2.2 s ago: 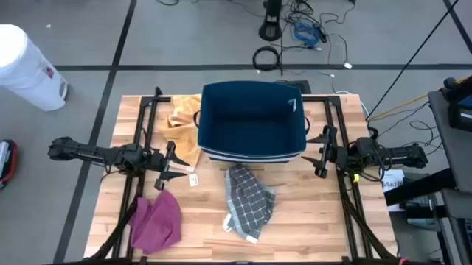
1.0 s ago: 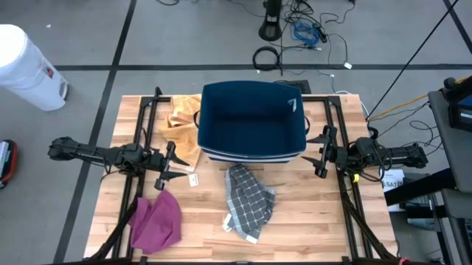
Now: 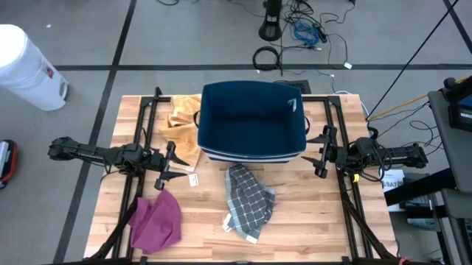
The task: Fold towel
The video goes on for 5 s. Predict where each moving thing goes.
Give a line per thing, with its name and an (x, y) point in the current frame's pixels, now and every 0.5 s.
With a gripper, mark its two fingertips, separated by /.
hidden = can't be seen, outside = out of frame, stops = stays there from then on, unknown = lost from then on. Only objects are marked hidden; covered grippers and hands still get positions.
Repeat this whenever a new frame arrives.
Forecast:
robot's left gripper: (190, 167)/(188, 176) (190, 167)/(188, 176) (190, 167)/(188, 176) (190, 167)/(188, 176) (190, 161)/(188, 171) (160, 136)/(160, 147) (170, 123)/(171, 134) (194, 155)/(195, 163) (178, 137)/(178, 149) (185, 154)/(186, 163) (190, 154)/(188, 165)

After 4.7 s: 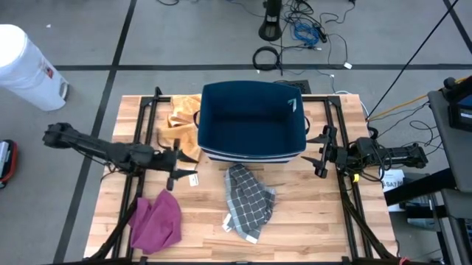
robot's left gripper: (200, 163)/(199, 173) (183, 151)/(181, 163) (183, 135)/(183, 148) (185, 139)/(185, 152) (185, 136)/(185, 148) (192, 142)/(192, 154) (211, 172)/(208, 182) (218, 192)/(214, 200) (228, 191)/(225, 198) (234, 190)/(231, 196) (239, 189)/(239, 189)
robot's right gripper: (300, 157)/(303, 143) (300, 157)/(303, 143) (305, 143)/(312, 130) (317, 163)/(319, 147) (344, 185)/(340, 169) (337, 185)/(332, 170) (340, 170)/(335, 152) (291, 178)/(282, 163) (271, 204)/(263, 192) (268, 223)/(261, 211) (270, 241)/(263, 229)

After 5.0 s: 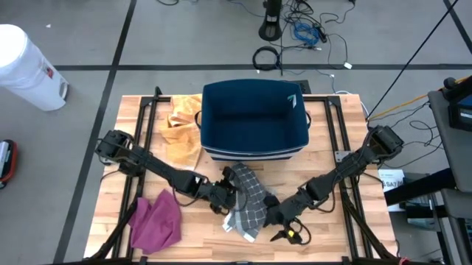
gray checkered towel: (249, 201) (248, 199) (246, 197) (246, 197) (245, 197) (247, 196) (252, 196) (260, 196) (267, 196) (270, 198) (272, 201)
robot's left gripper: (239, 189)/(239, 189) (239, 185)/(239, 185) (238, 186)/(237, 186) (237, 182)/(237, 182) (237, 183)/(237, 183) (235, 182)/(235, 183) (240, 178)/(240, 178) (238, 170)/(238, 170) (239, 159)/(239, 164) (232, 151)/(232, 160) (234, 154)/(234, 163)
robot's right gripper: (270, 241)/(263, 229) (257, 245)/(252, 235) (255, 227)/(251, 219) (246, 236)/(241, 228) (241, 230)/(237, 225) (248, 229)/(248, 229) (272, 223)/(272, 223) (282, 195)/(282, 195) (289, 184)/(289, 184) (290, 188)/(290, 188) (295, 179)/(295, 179)

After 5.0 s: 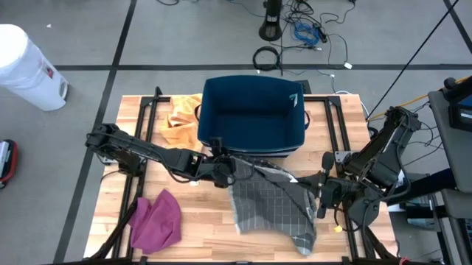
gray checkered towel: (272, 201) (273, 212) (275, 220) (277, 222) (277, 223) (276, 221) (275, 218) (275, 217) (276, 216) (277, 215) (281, 211)
blue striped fabric basket: (252, 116) (253, 139) (254, 156) (254, 158) (253, 157) (252, 153) (251, 148) (250, 145) (251, 145) (252, 144) (251, 140)
robot's left gripper: (234, 154)/(234, 163) (230, 201)/(225, 209) (227, 221)/(221, 228) (229, 216)/(224, 224) (235, 180)/(232, 189) (244, 145)/(243, 155) (244, 150)/(243, 160) (237, 173)/(234, 182) (220, 178)/(216, 186) stops
robot's right gripper: (295, 179)/(295, 179) (299, 185)/(299, 185) (296, 189)/(296, 189) (294, 189)/(294, 189) (293, 191)/(293, 191) (287, 218)/(287, 218) (285, 240)/(282, 229) (282, 248)/(275, 230) (279, 211)/(273, 199) (294, 188)/(288, 179) (297, 174)/(295, 172)

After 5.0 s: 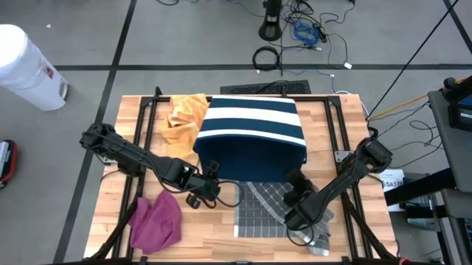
blue striped fabric basket: (251, 140) (251, 140) (251, 140) (251, 140) (251, 140) (251, 140) (251, 140) (251, 140) (251, 140) (253, 137) (257, 132)
robot's left gripper: (218, 181)/(213, 188) (217, 186)/(212, 193) (214, 188)/(210, 196) (204, 181)/(204, 189) (197, 174)/(199, 183) (198, 154)/(202, 162) (206, 141)/(210, 147) (217, 139)/(220, 147) (228, 126)/(229, 134) (229, 117)/(230, 121) (233, 105)/(233, 105)
robot's right gripper: (297, 174)/(295, 172) (292, 180)/(292, 180) (279, 196)/(279, 196) (289, 213)/(289, 209) (302, 219)/(304, 212) (295, 204)/(298, 198) (291, 199)/(294, 193) (291, 199)/(294, 192) (291, 199)/(294, 192) (290, 198)/(293, 192) (285, 215)/(285, 208)

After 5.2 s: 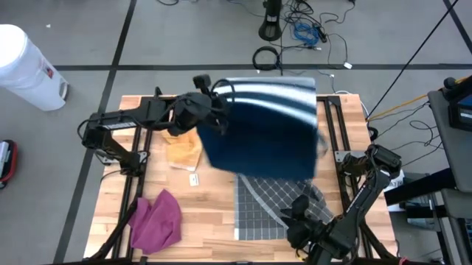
blue striped fabric basket: (260, 129) (246, 135) (252, 134) (255, 138) (253, 139) (254, 140) (260, 145) (268, 131) (268, 127) (269, 122) (266, 115)
robot's left gripper: (228, 92)/(228, 93) (225, 94)/(225, 94) (223, 97)/(223, 97) (225, 100)/(225, 101) (226, 101)/(226, 101) (227, 102)/(227, 102) (229, 92)/(232, 103) (227, 92)/(231, 108) (227, 102)/(231, 119) (225, 106)/(228, 122) (225, 106)/(228, 122)
robot's right gripper: (280, 216)/(280, 210) (272, 206)/(271, 201) (268, 193)/(267, 189) (272, 186)/(271, 180) (278, 181)/(277, 176) (279, 178)/(279, 178) (282, 181)/(282, 181) (286, 174)/(286, 174) (288, 163)/(288, 162) (290, 155)/(290, 145) (289, 144)/(290, 134)

